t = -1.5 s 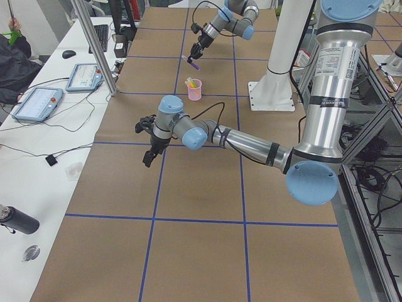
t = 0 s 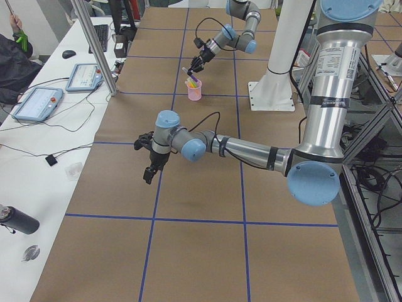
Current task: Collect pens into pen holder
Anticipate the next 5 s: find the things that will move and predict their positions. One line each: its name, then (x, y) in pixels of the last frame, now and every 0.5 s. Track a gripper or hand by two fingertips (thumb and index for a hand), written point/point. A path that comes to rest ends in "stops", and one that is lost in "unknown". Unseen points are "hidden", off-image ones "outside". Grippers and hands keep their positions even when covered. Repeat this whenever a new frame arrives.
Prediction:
purple pen: (190, 75) (191, 79) (192, 83) (193, 87) stops
human hand: (16, 21)/(13, 16) (17, 19)/(15, 13) (15, 18)/(12, 11) (11, 18)/(6, 11) (16, 20)/(13, 14) (19, 20)/(17, 15) (17, 19)/(14, 13) (15, 17)/(11, 11) stops
robot's left gripper: (148, 183)/(160, 171) (149, 186)/(160, 174) (148, 186)/(160, 174) (147, 190)/(159, 177) (147, 196)/(160, 182) (152, 205)/(163, 187) (165, 228)/(175, 207) (171, 231)/(179, 209) (178, 221)/(184, 199) (181, 220)/(187, 198) (180, 219)/(187, 197)
robot's right gripper: (188, 75)/(187, 74) (190, 77)/(189, 76) (190, 77)/(189, 73) (187, 62)/(184, 56) (183, 37)/(183, 30) (189, 15)/(188, 8) (196, 11)/(196, 5) (201, 6)/(201, 1) (203, 8)/(203, 3) stops

